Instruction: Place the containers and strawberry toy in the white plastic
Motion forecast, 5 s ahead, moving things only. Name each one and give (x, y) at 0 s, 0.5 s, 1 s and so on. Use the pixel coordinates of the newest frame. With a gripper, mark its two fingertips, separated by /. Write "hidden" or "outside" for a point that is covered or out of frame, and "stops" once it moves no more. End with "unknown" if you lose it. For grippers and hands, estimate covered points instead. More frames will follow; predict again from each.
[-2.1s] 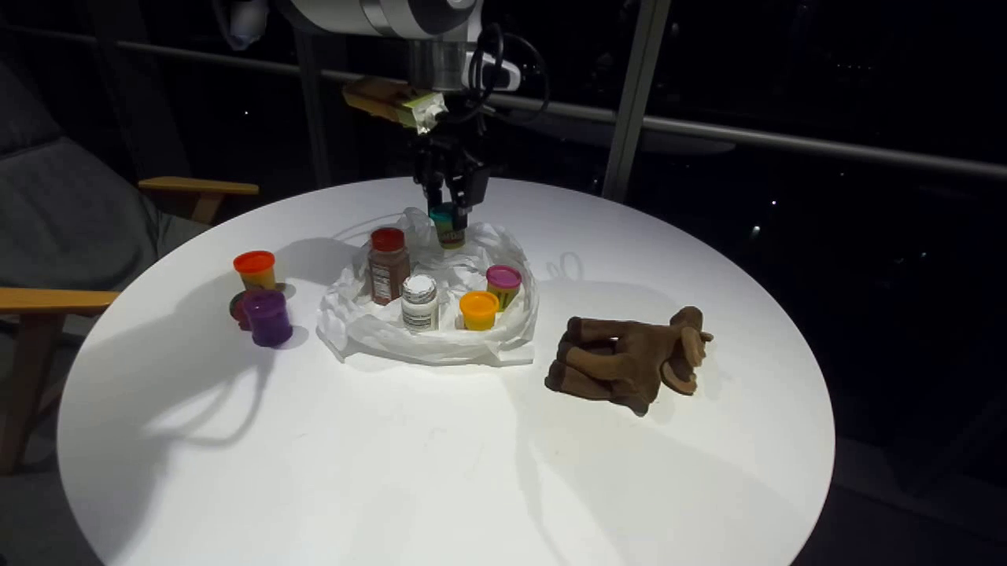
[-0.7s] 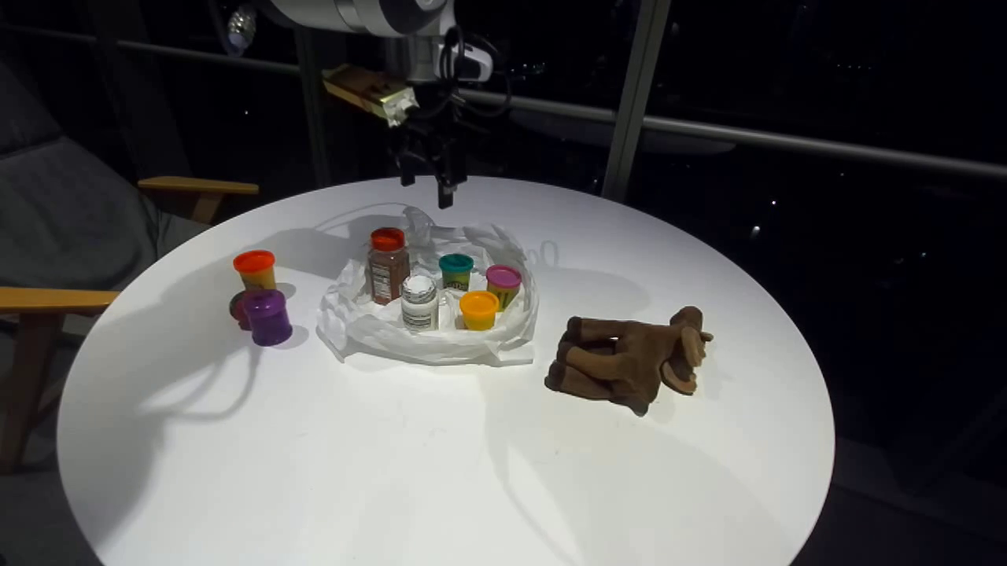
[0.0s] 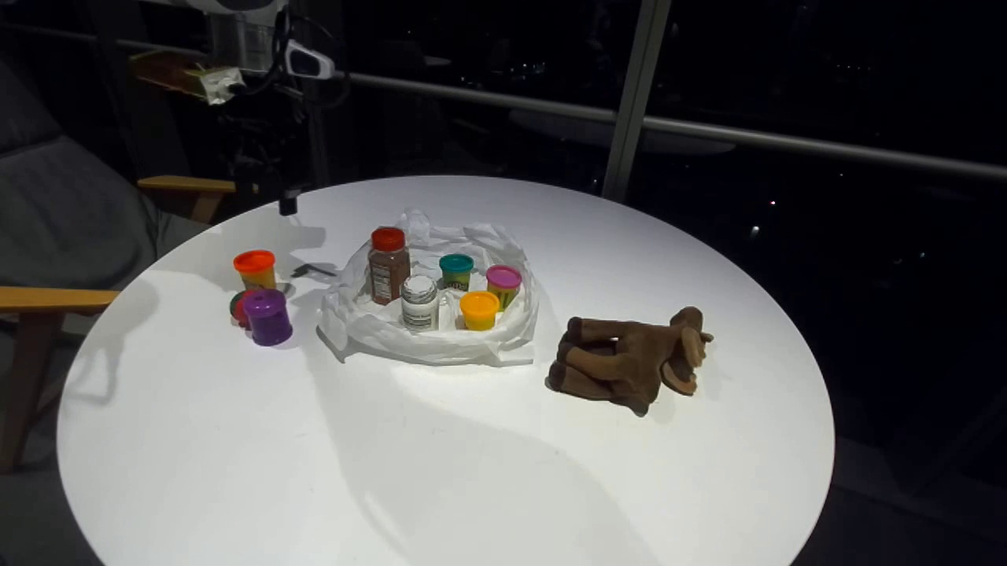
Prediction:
orange-lidded dough tub: (256, 270) (256, 270) (256, 270) (256, 270) (256, 270) (254, 270) (256, 266) (290, 243) (351, 202) (395, 184) (404, 212)
gripper: (289, 213)/(248, 196) (251, 251)/(204, 237) (261, 270)/(208, 256) (270, 277)/(213, 263) (268, 283)/(209, 269) (271, 276)/(213, 262) (264, 273)/(232, 265) (291, 227)/(261, 220) (369, 155)/(341, 150) (417, 197)/(390, 191) (428, 237)/(405, 229)

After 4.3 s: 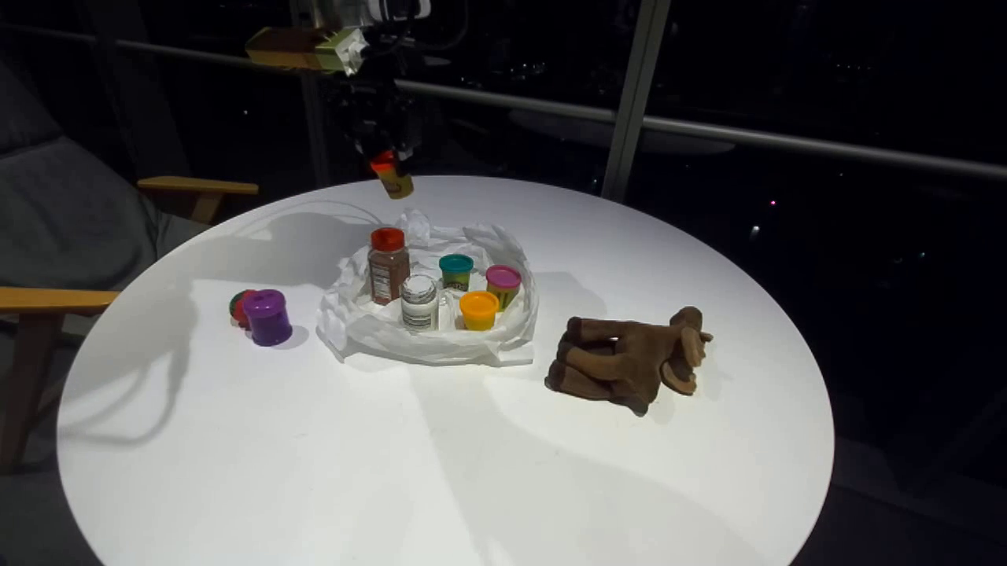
orange-lidded dough tub: (392, 174) (401, 203) (410, 231) (419, 258) stops
gripper: (405, 175)/(378, 170) (427, 231)/(403, 223) (428, 251)/(406, 241) (430, 240)/(395, 223) (400, 171)/(363, 154) (327, 204)/(293, 187) (284, 248)/(255, 224) (306, 286)/(282, 254) (288, 312)/(268, 276) (280, 321)/(261, 284) (267, 332)/(252, 299)

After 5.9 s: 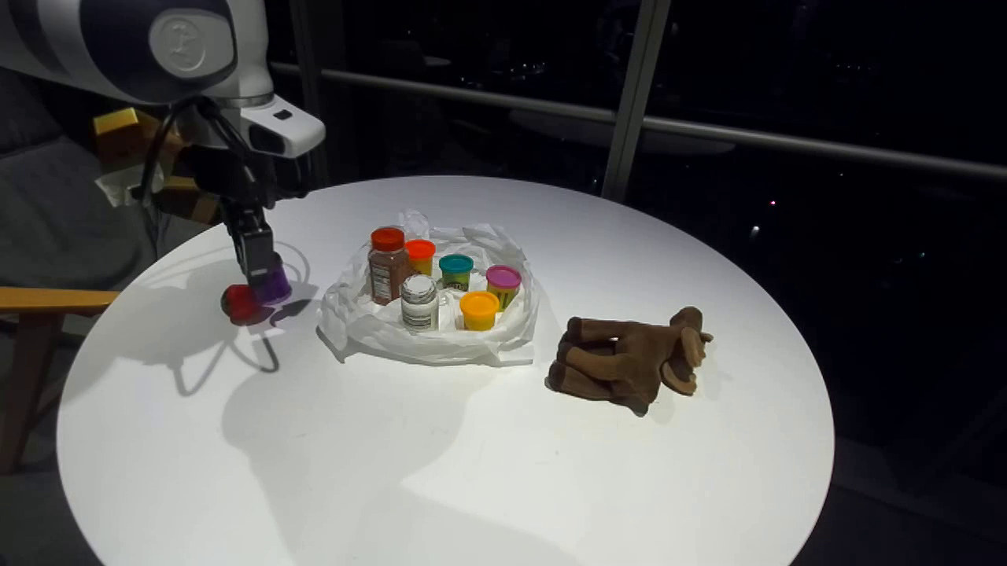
purple plastic container: (267, 280) (306, 212) (385, 192) (423, 219) (461, 247) (443, 263) (425, 280) (406, 299) (401, 302) stops
yellow dough tub: (478, 311) (478, 311) (478, 311) (478, 311) (478, 311) (469, 311) (461, 312) stops
gripper: (259, 285)/(248, 264) (301, 214)/(286, 196) (382, 193)/(365, 178) (445, 193)/(427, 179) (463, 250)/(446, 233) (442, 278)/(426, 259) (438, 296)/(422, 277) (459, 275)/(434, 247) (427, 153)/(397, 129) (288, 179)/(258, 158) (214, 262)/(177, 239)

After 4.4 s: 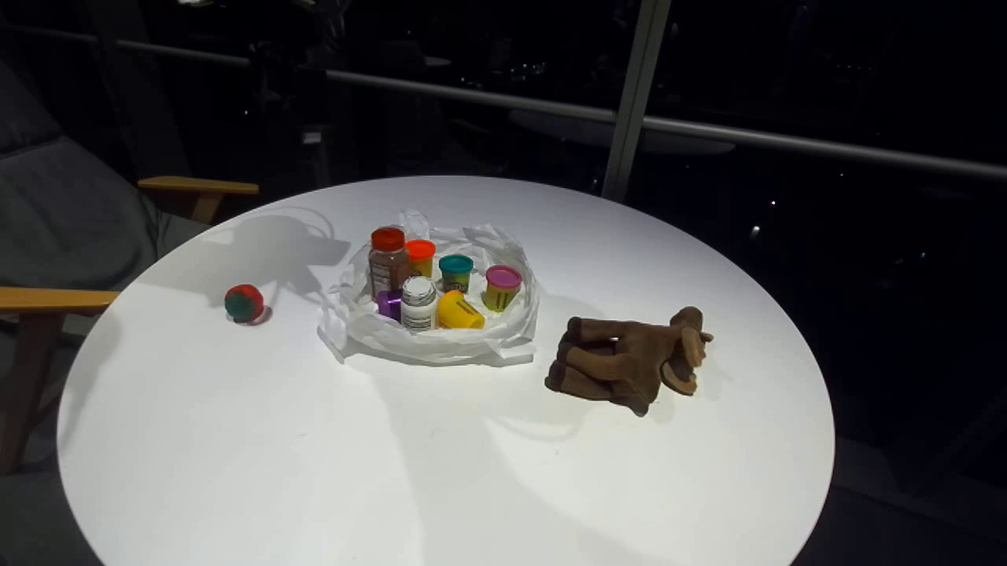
red strawberry toy: (244, 303) (244, 303) (244, 303) (244, 303) (242, 303) (242, 301) (275, 237) (329, 192) (417, 192) (466, 206) (462, 233)
gripper: (312, 161)/(282, 141) (220, 249)/(186, 226) (223, 301)/(178, 280) (245, 313)/(194, 294) (256, 314)/(203, 297) (257, 314)/(227, 305) (276, 293)/(250, 285) (353, 171)/(328, 163) (464, 178)/(442, 171) (482, 229)/(460, 222) (473, 252)/(453, 244)

